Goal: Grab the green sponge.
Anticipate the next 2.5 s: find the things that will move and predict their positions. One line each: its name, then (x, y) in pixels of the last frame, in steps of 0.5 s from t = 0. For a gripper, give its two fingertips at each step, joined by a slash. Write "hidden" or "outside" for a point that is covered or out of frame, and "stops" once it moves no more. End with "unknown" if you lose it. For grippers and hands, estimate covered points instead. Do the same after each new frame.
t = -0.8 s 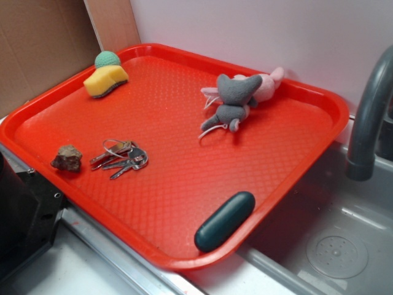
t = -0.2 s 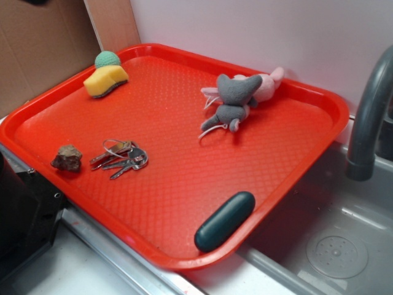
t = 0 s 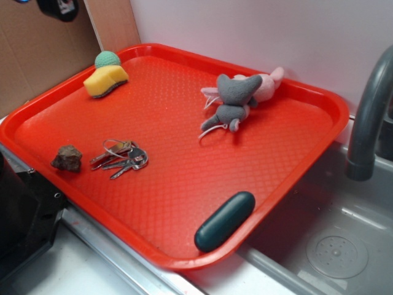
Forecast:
yellow sponge with dark green scouring pad: (106, 82) (106, 82) (107, 82) (109, 81) (105, 70) (91, 43)
robot's right gripper: (24, 2)/(60, 16) (55, 49)/(85, 57) (59, 62)/(91, 67) (84, 83)/(118, 86) (108, 86)/(136, 90) (80, 52)/(99, 56)

